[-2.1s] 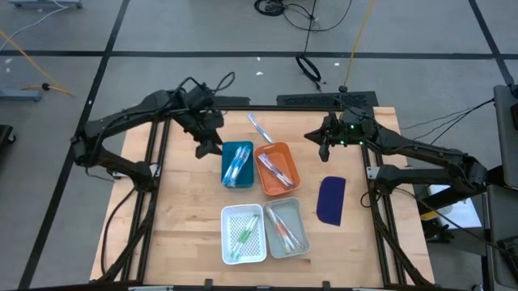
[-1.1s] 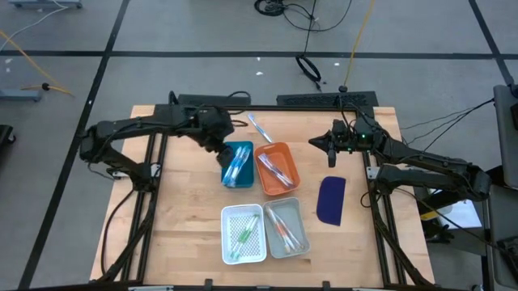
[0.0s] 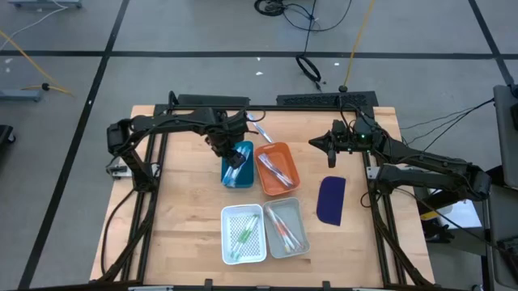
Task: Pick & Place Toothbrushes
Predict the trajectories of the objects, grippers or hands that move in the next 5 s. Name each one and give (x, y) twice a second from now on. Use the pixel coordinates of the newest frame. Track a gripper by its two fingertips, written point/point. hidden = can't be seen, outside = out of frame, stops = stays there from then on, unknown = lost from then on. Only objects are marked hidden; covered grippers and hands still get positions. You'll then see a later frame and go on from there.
wrapped light blue toothbrush: (235, 164) (235, 164) (235, 164) (235, 164) (235, 164) (235, 164) (235, 164) (235, 165) (236, 164) (236, 162) (235, 146)
robot's left gripper: (227, 160)/(234, 166) (226, 164)/(233, 171) (234, 161)/(242, 167) (233, 163)/(241, 170) (235, 166)/(242, 172) (237, 166)/(241, 170) (236, 164)/(243, 172) (236, 167)/(242, 174) (238, 169)/(239, 171) (237, 167)/(237, 167) (231, 150)/(231, 150)

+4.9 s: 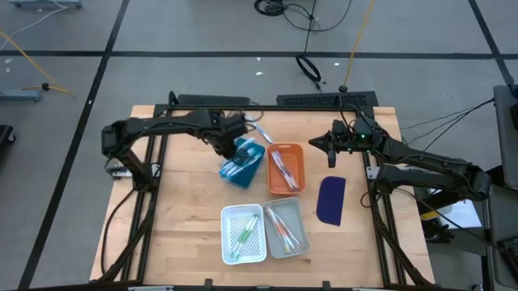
wrapped light blue toothbrush: (237, 151) (228, 128) (233, 117) (232, 118) (233, 120) (234, 122) (238, 124) (242, 125) (244, 126) (239, 127) (233, 128)
robot's left gripper: (233, 156)/(233, 157) (225, 132)/(225, 132) (228, 121)/(228, 121) (224, 122)/(224, 122) (225, 124)/(225, 124) (227, 127)/(227, 127) (240, 124)/(240, 125) (241, 130)/(241, 130) (240, 131)/(240, 131) (230, 132)/(231, 132) (229, 133)/(229, 133)

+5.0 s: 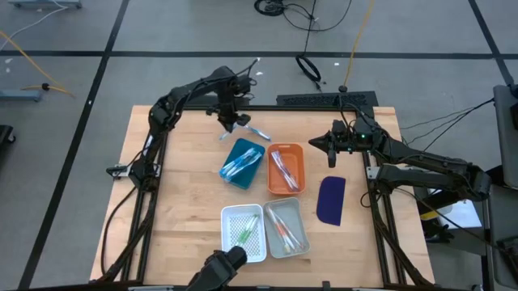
wrapped blue and white toothbrush: (255, 131) (246, 129) (240, 123) (240, 123) (240, 123) (240, 123) (240, 123) hidden hidden hidden hidden
wrapped light blue toothbrush: (233, 128) (222, 135) (215, 128) (206, 136) (201, 142) (207, 150) (216, 157) (226, 160) (233, 161) (237, 162) (238, 162)
robot's left gripper: (229, 133)/(229, 133) (219, 139)/(219, 139) (214, 132)/(214, 132) (196, 145)/(196, 145) (197, 150)/(197, 150) (199, 151)/(199, 151) (210, 163)/(210, 163) (221, 164)/(221, 164) (227, 165)/(227, 165) (229, 165)/(229, 165) (232, 164)/(232, 164)

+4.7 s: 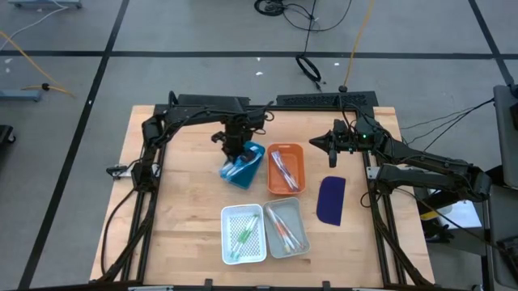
robot's left gripper: (231, 165)/(231, 165) (233, 163)/(233, 163) (232, 163)/(233, 164) (232, 163)/(234, 164) (228, 161)/(233, 165) (220, 144)/(227, 147) (232, 118)/(238, 121) (227, 115)/(232, 118) (219, 102)/(220, 108) (221, 110)/(219, 116) (223, 117)/(220, 123)

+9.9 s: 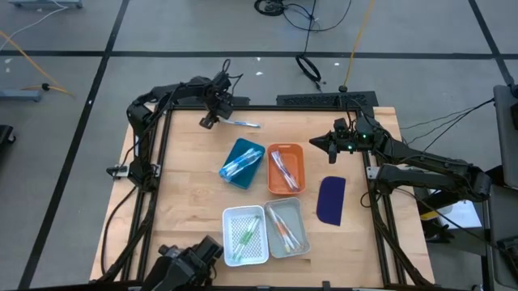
wrapped blue and white toothbrush: (240, 123) (242, 123) (244, 124) (243, 127) (237, 127) (239, 129) (245, 132) (251, 137) (249, 150) (248, 153) (253, 153)
robot's left gripper: (222, 117)/(219, 122) (226, 119)/(222, 124) (228, 121)/(224, 126) (227, 124)/(225, 127) (222, 125)/(221, 126) (217, 114)/(216, 116) (225, 112)/(224, 114) (228, 129)/(227, 131) (225, 139)/(224, 140) (226, 138)/(225, 139) (231, 137)/(230, 139)
robot's right gripper: (309, 141)/(309, 141) (309, 141)/(309, 141) (309, 141)/(309, 141) (309, 141)/(309, 141) (309, 141)/(309, 141) (309, 141)/(309, 141) (310, 138)/(310, 138) (309, 136)/(309, 136) (308, 144)/(308, 144) (287, 152)/(287, 149) (274, 151)/(273, 147)

